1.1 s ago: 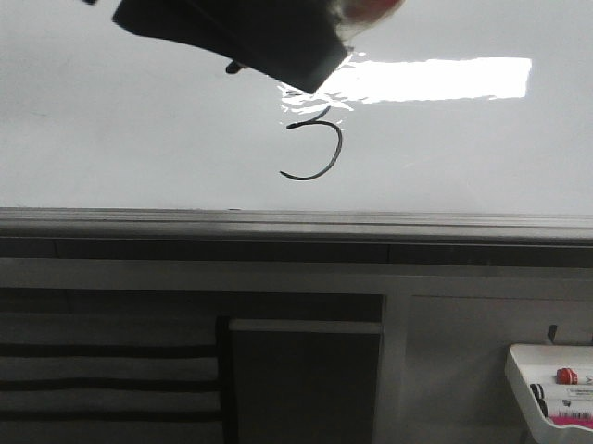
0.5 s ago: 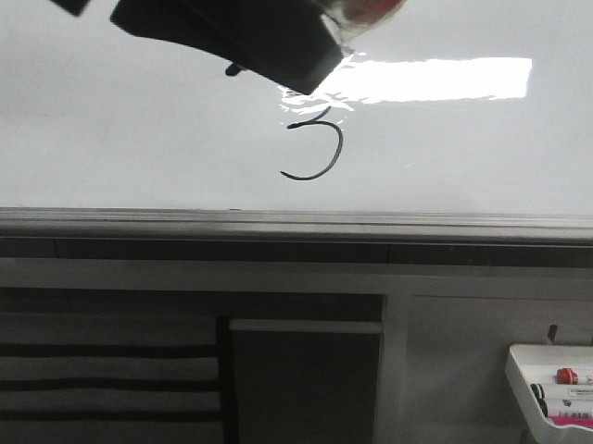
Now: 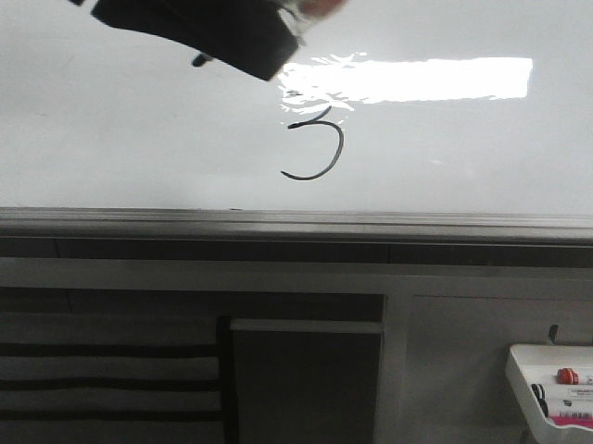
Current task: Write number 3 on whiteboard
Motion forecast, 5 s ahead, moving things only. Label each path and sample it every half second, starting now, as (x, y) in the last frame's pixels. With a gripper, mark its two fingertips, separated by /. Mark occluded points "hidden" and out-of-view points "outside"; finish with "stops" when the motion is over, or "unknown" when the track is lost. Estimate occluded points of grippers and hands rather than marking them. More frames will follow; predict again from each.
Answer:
black marker with taped red magnet: (295, 6) (65, 11) (9, 38) (1, 30) (3, 44) (4, 49) stops
black robot gripper: (283, 63)/(278, 28) (74, 51)/(67, 16) (13, 88)/(3, 43) (6, 63)/(2, 40) (16, 93)/(8, 44) outside outside outside outside outside outside

